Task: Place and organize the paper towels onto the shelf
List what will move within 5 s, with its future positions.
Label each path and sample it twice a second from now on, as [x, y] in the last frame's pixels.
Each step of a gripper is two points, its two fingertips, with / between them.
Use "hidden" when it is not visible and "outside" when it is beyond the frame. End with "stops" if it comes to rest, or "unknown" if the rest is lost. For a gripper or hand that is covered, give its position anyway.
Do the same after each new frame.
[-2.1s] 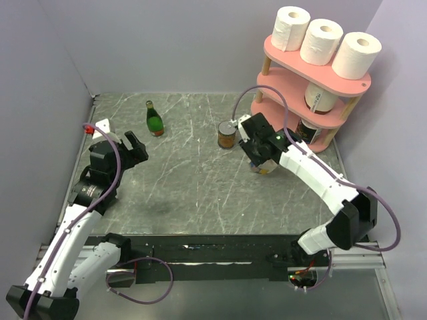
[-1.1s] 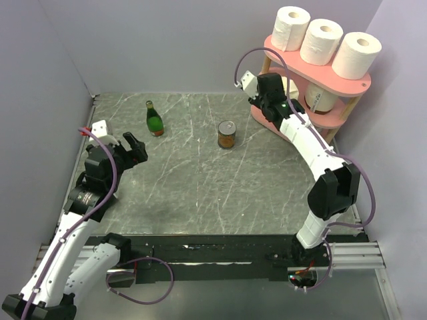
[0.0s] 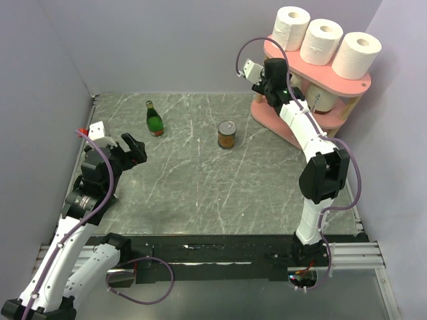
black wrapped paper roll: [101, 195] [101, 195] [101, 195] [101, 195] [101, 195] [101, 195] [102, 195] [114, 187] [135, 172] [131, 170] [137, 175]
robot's left gripper: [118, 150]/[142, 143] [118, 150]/[141, 143] [117, 150]/[141, 142] [116, 151]/[140, 143] [111, 157]/[133, 145] [70, 182]/[85, 160] [69, 205]/[77, 182] [100, 186]/[113, 167] [141, 177]/[159, 164] [122, 156]/[141, 144] [118, 172]/[136, 159]
robot's right gripper: [276, 87]/[283, 75] [273, 90]/[281, 75] [285, 94]/[288, 89] [293, 92]/[295, 88] [281, 98]/[287, 90] [252, 129]/[274, 116] [243, 143]/[263, 130] [243, 146]/[264, 134] [243, 149]/[264, 138] [243, 152]/[263, 142] [242, 155]/[261, 144]

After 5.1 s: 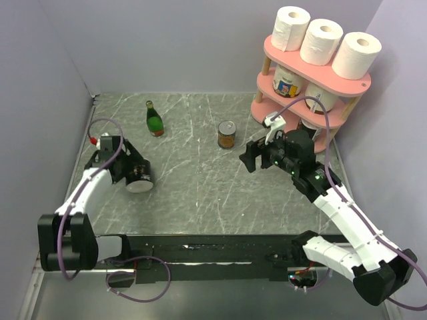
black wrapped paper roll: [139, 176] [180, 177] [189, 173] [189, 168] [185, 166] [179, 167] [174, 168] [173, 167] [173, 166] [175, 169] [192, 176]
robot's left gripper: [124, 175]/[142, 161] [169, 178]/[187, 169] [155, 140]/[176, 131] [134, 151]/[157, 145] [124, 149]/[147, 142] [130, 151]/[152, 144] [142, 151]/[162, 144] [145, 156]/[164, 149] [149, 156]/[167, 150] [142, 153]/[162, 146] [123, 148]/[144, 138]
robot's right gripper: [240, 156]/[259, 145] [213, 180]/[227, 162] [201, 184]/[212, 166] [196, 181]/[201, 170] [192, 174]/[195, 168] [190, 180]/[196, 169] [185, 186]/[192, 168] [174, 179]/[180, 162] [173, 173]/[176, 162] [173, 171]/[177, 162] [187, 175]/[192, 167]

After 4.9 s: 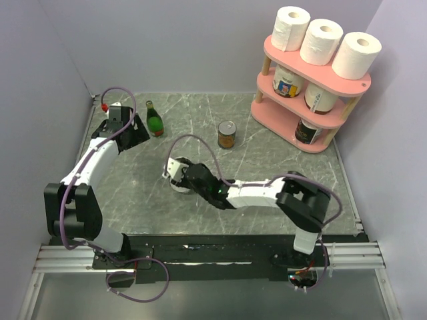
black wrapped paper roll: [181, 176] [223, 178] [227, 187] [228, 187] [228, 187] [228, 187] [228, 187] [228, 186] [239, 178] [265, 139] [270, 117]
robot's right gripper: [183, 174]/[187, 165] [223, 178]/[230, 172] [226, 176]/[239, 167] [218, 184]/[230, 174] [214, 190]/[223, 182] [218, 187]/[227, 177] [216, 188]/[228, 177] [218, 190]/[226, 182] [231, 187]/[237, 180] [260, 140]/[266, 134] [260, 122]/[265, 116]

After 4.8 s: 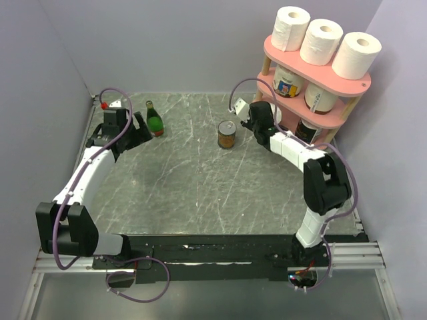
black wrapped paper roll: [270, 117] [270, 116] [271, 114] [274, 111] stops
robot's left gripper: [130, 144]/[150, 135] [132, 143]/[152, 134] [132, 143]/[153, 134] [134, 141]/[154, 133] [134, 142]/[154, 133] [134, 142]/[154, 133] [134, 142]/[154, 133] [147, 138]/[166, 134] [158, 135]/[177, 145] [154, 147]/[173, 155] [153, 146]/[172, 154]
robot's right gripper: [261, 125]/[265, 118] [259, 121]/[264, 115] [263, 119]/[269, 111] [268, 113]/[274, 103] [255, 110]/[258, 104] [259, 117]/[263, 113] [262, 122]/[266, 118] [257, 128]/[267, 120] [256, 149]/[279, 139] [248, 167]/[267, 161] [246, 166]/[265, 160]

